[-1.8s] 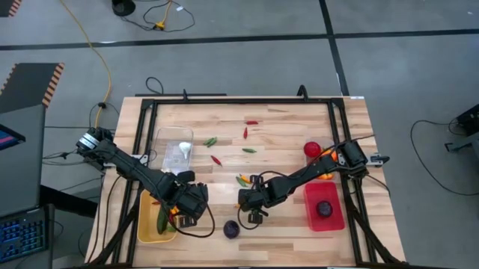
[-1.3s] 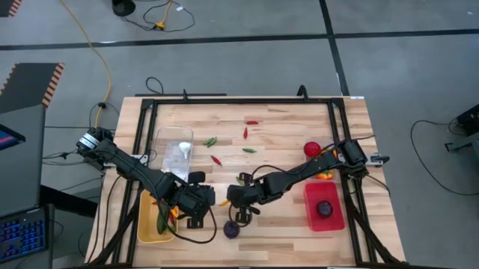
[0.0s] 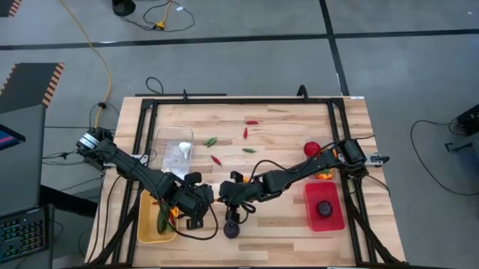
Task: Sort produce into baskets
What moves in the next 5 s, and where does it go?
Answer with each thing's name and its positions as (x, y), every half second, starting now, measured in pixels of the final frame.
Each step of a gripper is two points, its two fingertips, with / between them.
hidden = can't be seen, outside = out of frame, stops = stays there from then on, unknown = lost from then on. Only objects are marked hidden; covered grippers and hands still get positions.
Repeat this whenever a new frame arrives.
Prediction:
orange chili pepper: (217, 200) (216, 200) (216, 200) hidden hidden (175, 213) (174, 214) hidden hidden hidden hidden
robot's left gripper: (207, 200)/(208, 208) (207, 203)/(207, 204) (208, 203)/(208, 203) (205, 207)/(205, 207) (178, 213)/(178, 213) (158, 203)/(159, 204) (166, 193)/(167, 200) (172, 197)/(172, 204) (172, 197)/(173, 204) (177, 198)/(177, 205) (203, 196)/(203, 203)
robot's right gripper: (218, 200)/(218, 200) (218, 201)/(218, 200) (218, 201)/(218, 198) (217, 200)/(219, 192) (229, 197)/(230, 189) (233, 193)/(235, 186) (246, 182)/(248, 175) (250, 182)/(251, 175) (249, 179)/(250, 174) (250, 180)/(250, 178) (244, 184)/(245, 182)

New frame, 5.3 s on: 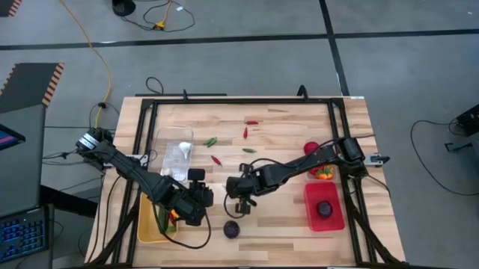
robot's left gripper: (211, 192)/(210, 199) (210, 194)/(210, 201) (211, 197)/(210, 201) (210, 200)/(210, 201) (210, 201)/(210, 201) (193, 206)/(193, 206) (165, 206)/(165, 206) (167, 199)/(167, 205) (172, 197)/(173, 204) stops
robot's right gripper: (235, 191)/(236, 190) (220, 205)/(220, 204) (219, 205)/(219, 203) (219, 204)/(219, 202) (219, 205)/(218, 200) (223, 207)/(222, 197) (226, 206)/(224, 196) (239, 195)/(239, 186) (244, 188)/(245, 180) stops

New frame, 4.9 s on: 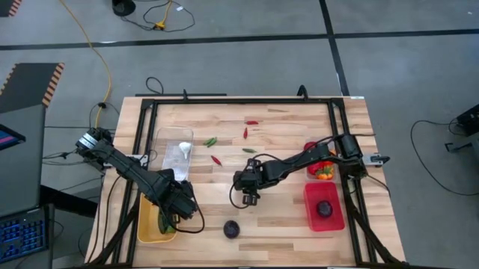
green chili pepper: hidden hidden hidden (219, 190) (212, 195) (211, 197) (210, 197) (210, 197) hidden hidden hidden
robot's left gripper: (172, 197)/(173, 204) (172, 197)/(173, 204) (186, 195)/(186, 202) (204, 196)/(203, 203) (205, 192)/(205, 199) (205, 193)/(205, 200) (205, 195)/(205, 198) (205, 195)/(205, 198) (184, 209)/(184, 212) (164, 205)/(165, 210) (168, 197)/(169, 206)
robot's right gripper: (243, 187)/(245, 180) (243, 185)/(244, 182) (241, 186)/(242, 183) (223, 192)/(223, 189) (212, 198)/(212, 195) (208, 200)/(208, 197) (208, 200)/(208, 197) (207, 201)/(207, 195) (212, 196)/(213, 186) (227, 180)/(229, 171) (239, 157)/(242, 149)

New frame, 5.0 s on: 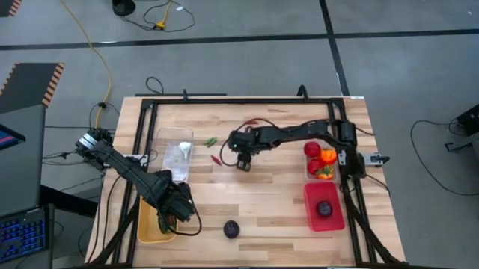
robot's left gripper: (168, 197)/(169, 206) (169, 196)/(170, 206) (171, 197)/(171, 206) (177, 191)/(178, 200) (204, 186)/(204, 196) (208, 187)/(208, 197) (208, 189)/(209, 199) (208, 189)/(209, 199) (208, 192)/(208, 195) (206, 194)/(206, 196) (173, 208)/(173, 210)
robot's right gripper: (239, 157)/(242, 149) (249, 150)/(252, 142) (252, 153)/(255, 146) (252, 152)/(252, 150) (244, 164)/(244, 162) (226, 185)/(226, 183) (214, 196)/(214, 193) (212, 196)/(212, 193) (211, 195)/(211, 193) (211, 195)/(211, 188) (215, 183)/(216, 173)

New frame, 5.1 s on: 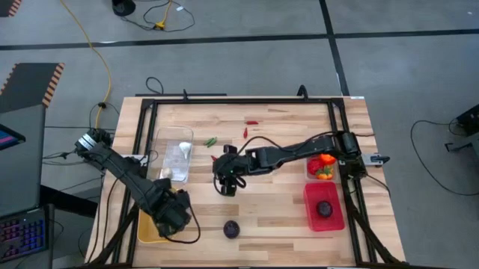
red chili pepper: (216, 160) hidden hidden hidden hidden (199, 188) (199, 190) (198, 192) hidden hidden hidden
robot's left gripper: (170, 210)/(170, 212) (165, 204)/(167, 212) (169, 201)/(170, 210) (171, 199)/(172, 208) (175, 196)/(176, 205) (188, 191)/(189, 200) (197, 187)/(197, 196) (197, 187)/(197, 195) (197, 191)/(197, 193) (195, 193)/(195, 195) (169, 213)/(169, 216)
robot's right gripper: (214, 179)/(215, 169) (214, 167)/(216, 158) (214, 165)/(217, 157) (218, 163)/(220, 157) (218, 167)/(218, 165) (208, 185)/(208, 183) (200, 194)/(200, 192) (198, 196)/(197, 194) (198, 196)/(197, 194) (199, 194)/(199, 185) (215, 174)/(216, 165)

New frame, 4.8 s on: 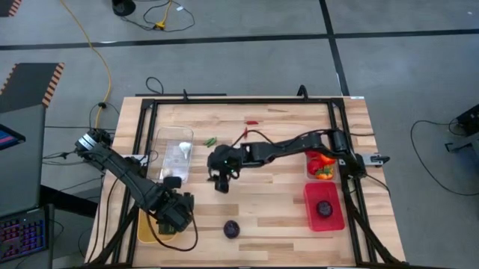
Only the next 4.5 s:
red chili pepper: (251, 123) hidden hidden hidden hidden hidden hidden hidden (207, 193) (204, 192)
robot's left gripper: (178, 207)/(178, 209) (160, 212)/(160, 214) (162, 206)/(162, 215) (164, 204)/(165, 214) (165, 205)/(166, 215) (170, 200)/(171, 210) (183, 189)/(185, 198) (202, 182)/(203, 192) (202, 184)/(202, 193) (200, 190)/(200, 200)
robot's right gripper: (206, 182)/(208, 173) (226, 153)/(230, 145) (241, 128)/(245, 120) (250, 125)/(253, 117) (253, 127)/(255, 119) (254, 125)/(254, 124) (249, 130)/(250, 129) (233, 159)/(233, 157) (215, 189)/(215, 187) (203, 193)/(203, 191)

